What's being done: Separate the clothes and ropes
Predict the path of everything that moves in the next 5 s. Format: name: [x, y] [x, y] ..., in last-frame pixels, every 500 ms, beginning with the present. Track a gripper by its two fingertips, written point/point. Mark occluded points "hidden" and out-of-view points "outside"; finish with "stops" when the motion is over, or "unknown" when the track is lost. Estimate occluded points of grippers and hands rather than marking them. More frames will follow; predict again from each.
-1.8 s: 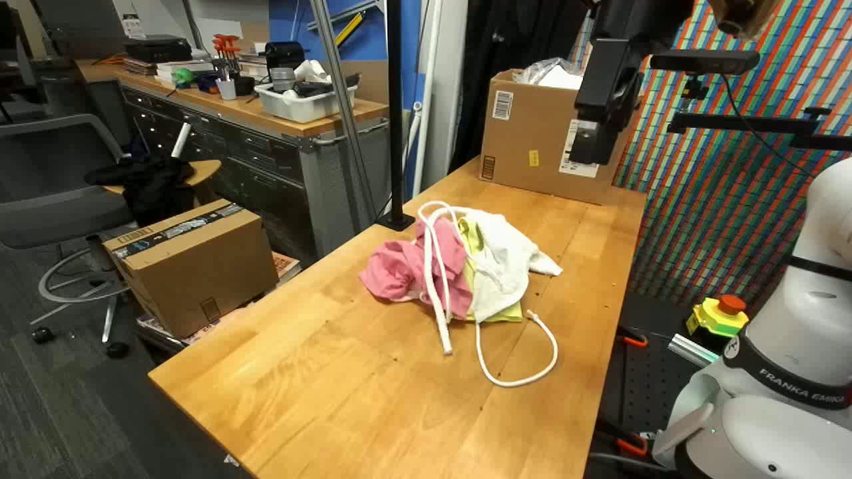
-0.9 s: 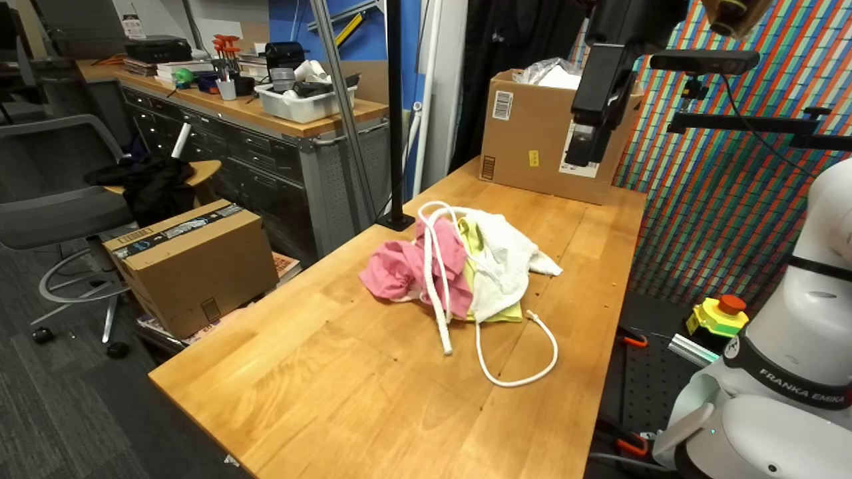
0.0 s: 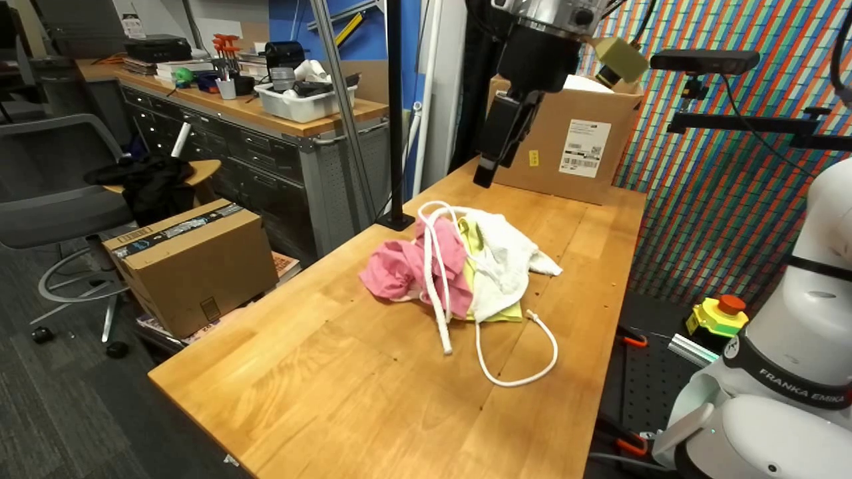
gripper: [501, 164]/[482, 184] [472, 174]/[451, 198] [450, 189]/[421, 210] [427, 201]/[390, 218] [426, 205]/[388, 219] [428, 210]/[390, 222] [430, 216]/[391, 227] [424, 218]/[384, 228] [423, 226]/[383, 236] [426, 229]/[386, 238] [426, 237]/[385, 245]

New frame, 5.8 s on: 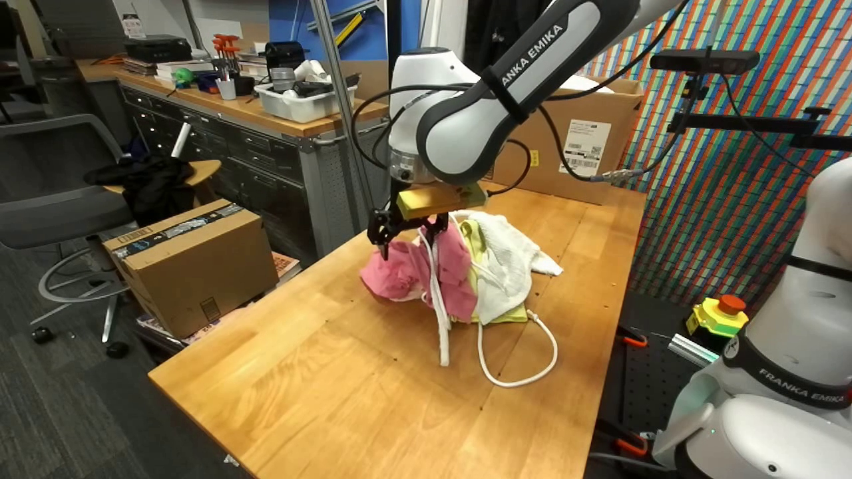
thin white rope: [477, 309] [477, 309] [476, 307] [472, 305] [469, 299] [463, 283] [453, 249] [446, 215] [460, 189] [483, 165] [526, 160]
gripper: [427, 247]/[387, 257] [426, 245]/[386, 254] [418, 250]/[393, 256] [404, 253]/[401, 253] [398, 237]/[394, 238] [386, 198]/[382, 199] [380, 113]/[375, 113] outside outside outside outside

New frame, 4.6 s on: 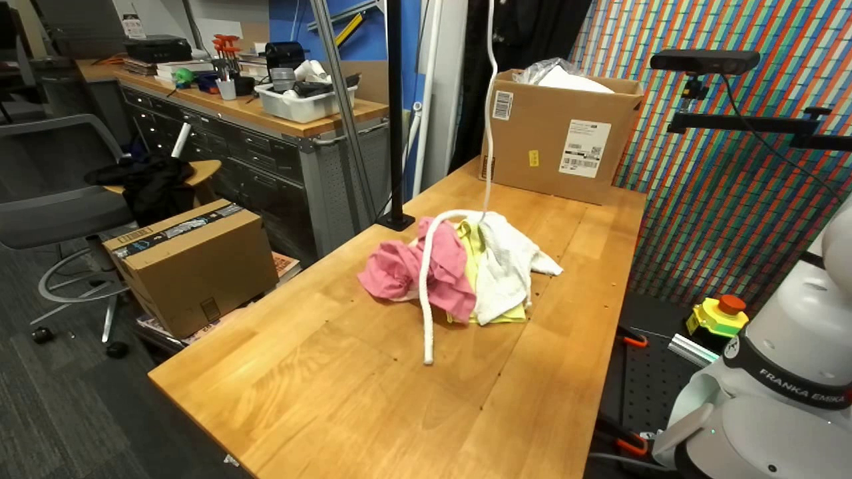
thin white rope: [487, 160] [526, 159] [529, 154] [533, 152] [538, 153] [542, 153] [545, 152] [548, 152] [568, 143] [588, 133] [586, 128]

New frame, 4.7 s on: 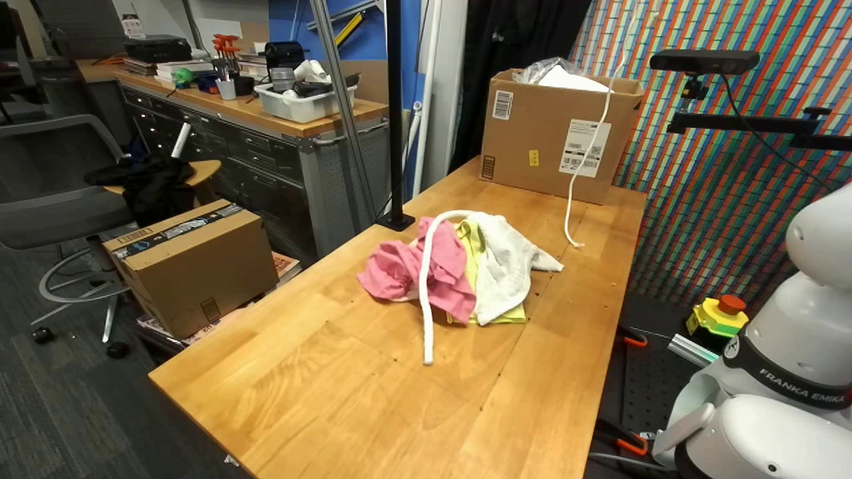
thin white rope: [598, 129] [575, 127] [556, 130] [554, 141] [560, 158] [567, 175] [563, 178] stops
gripper: outside outside outside outside outside outside outside outside outside [529, 86]/[487, 83] [533, 154]/[496, 161]

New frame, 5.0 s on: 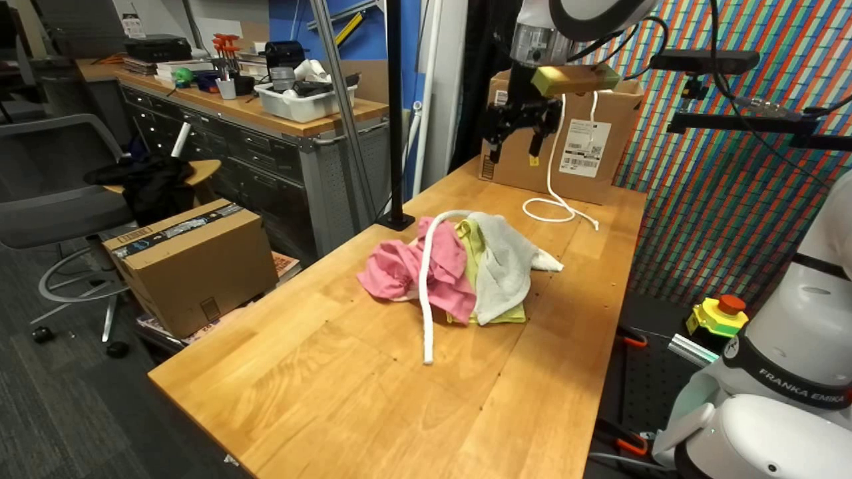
white towel: [507, 263] [507, 263] [507, 263] [507, 266] [507, 268] [507, 266] [506, 245] [507, 199] [522, 162] [501, 156] [463, 185]
gripper: [533, 154]/[496, 161] [530, 197]/[499, 209] [523, 222]/[494, 237] [519, 235]/[492, 251] [512, 245]/[495, 256] [503, 249]/[501, 250] [495, 222]/[493, 224] [496, 156]/[493, 157] [525, 106]/[523, 107] [512, 82]/[511, 84] [465, 100]/[465, 103]

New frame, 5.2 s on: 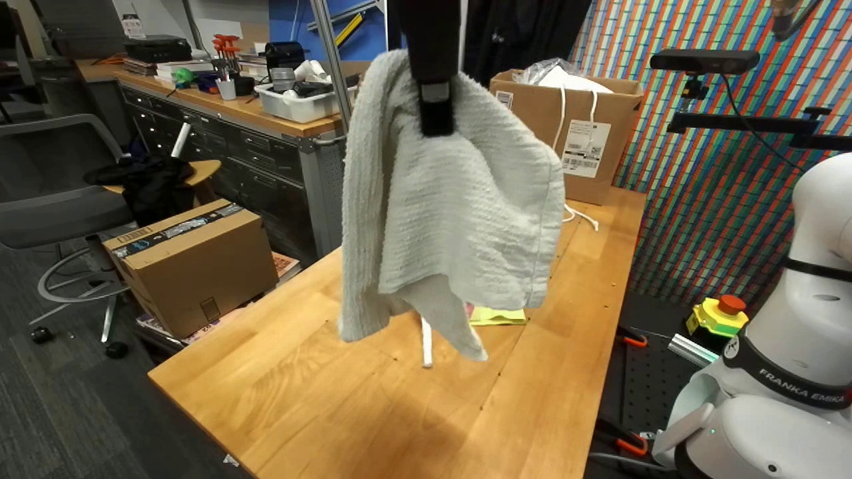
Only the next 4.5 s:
white towel: [447, 202] [348, 283] [289, 306] [255, 347] [267, 408] stops
gripper: [435, 125]/[436, 129] [339, 201]/[337, 208] [281, 233]/[278, 239] [236, 256]/[231, 261] [248, 239]/[218, 268] [297, 195]/[254, 238] [382, 161]/[348, 190] [430, 180]/[396, 198] [445, 200]/[407, 211] [456, 205]/[417, 211]

